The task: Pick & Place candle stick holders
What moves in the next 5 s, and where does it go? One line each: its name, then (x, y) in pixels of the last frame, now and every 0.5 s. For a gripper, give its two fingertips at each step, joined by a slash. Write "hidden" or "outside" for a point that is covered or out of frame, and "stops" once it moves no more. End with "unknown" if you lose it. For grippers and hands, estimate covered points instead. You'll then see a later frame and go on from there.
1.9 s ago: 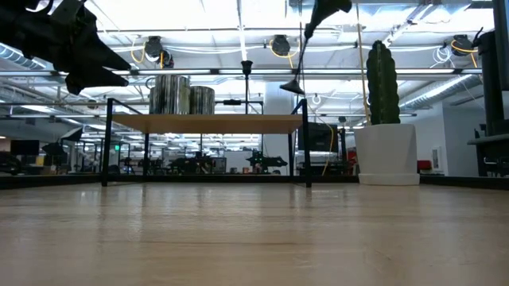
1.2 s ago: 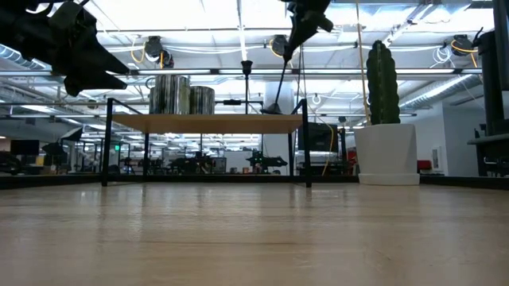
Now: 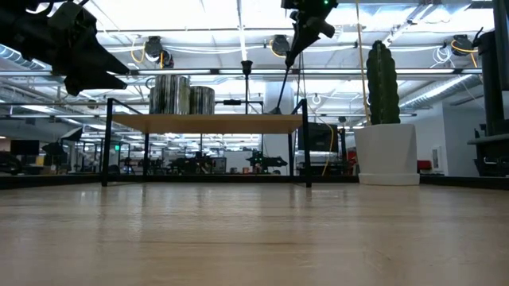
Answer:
short black candlestick holder: (282, 85) (282, 85) (281, 86) (280, 87) (278, 88) (273, 89) stops
robot's right gripper: (291, 62)/(291, 62) (291, 61)/(291, 61) (289, 64)/(289, 64) (287, 69)/(287, 68) (285, 68)/(284, 65) (284, 66)/(282, 61) (280, 63)/(278, 58) (277, 61)/(277, 56) (307, 58)/(306, 55) (337, 31)/(337, 33) (367, 0)/(366, 9)

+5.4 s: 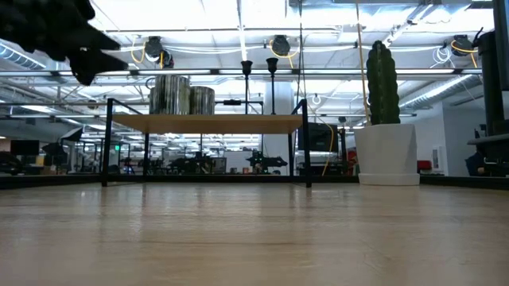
robot's left gripper: (130, 68)/(121, 52) (120, 70)/(102, 50) (109, 78)/(88, 60) (104, 76)/(80, 56) (100, 74)/(73, 53) stops
robot's right gripper: outside (481, 2)/(466, 20) outside outside outside outside outside outside outside outside outside

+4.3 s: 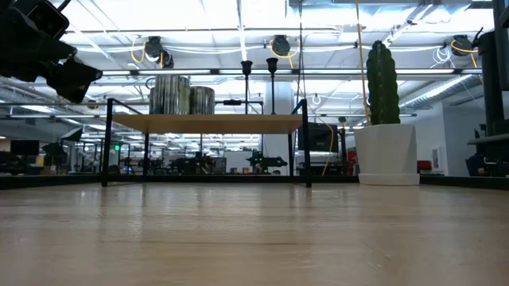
tall black candlestick holder: hidden hidden (457, 65) (357, 42) (295, 44) (289, 58) (285, 64) (281, 70) (278, 75) stops
robot's right gripper: outside outside (456, 18)/(456, 19) (370, 4)/(369, 5) (311, 11)/(312, 11) (301, 39)/(302, 39) (294, 43)/(294, 43) (289, 61)/(290, 61) (290, 61)/(290, 61) (290, 56)/(291, 57) (291, 56)/(292, 57)

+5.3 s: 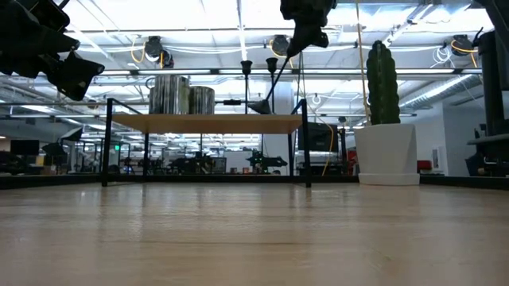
tall black candlestick holder: (278, 75) (278, 74) (277, 74) (277, 75) (274, 76) (269, 78) (264, 79) stops
robot's left gripper: (102, 68)/(76, 46) (102, 68)/(76, 46) (102, 68)/(76, 46) (102, 68)/(76, 46) (102, 68)/(76, 46) (102, 68)/(76, 46) (102, 68)/(76, 46) (102, 68)/(76, 46) (103, 65)/(76, 42) (105, 63)/(78, 42) (107, 58)/(81, 37)
robot's right gripper: (291, 60)/(292, 61) (291, 60)/(291, 60) (290, 59)/(290, 60) (288, 58)/(290, 61) (284, 55)/(286, 60) (277, 51)/(280, 56) (270, 45)/(273, 50) (267, 26)/(269, 31) outside outside (359, 21)/(359, 21)

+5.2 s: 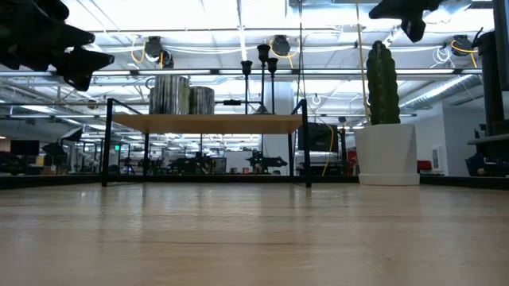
robot's left gripper: (113, 58)/(91, 39) (121, 41)/(104, 22) (129, 66)/(117, 51) (121, 67)/(107, 52) (119, 62)/(102, 48) (118, 52)/(98, 38) (117, 60)/(97, 48) (120, 68)/(100, 55) stops
robot's right gripper: (368, 20)/(368, 20) (382, 26)/(382, 27) (383, 40)/(383, 41) (386, 61)/(386, 61) (388, 87)/(388, 87) (382, 101)/(382, 101) (382, 104)/(382, 105) stops

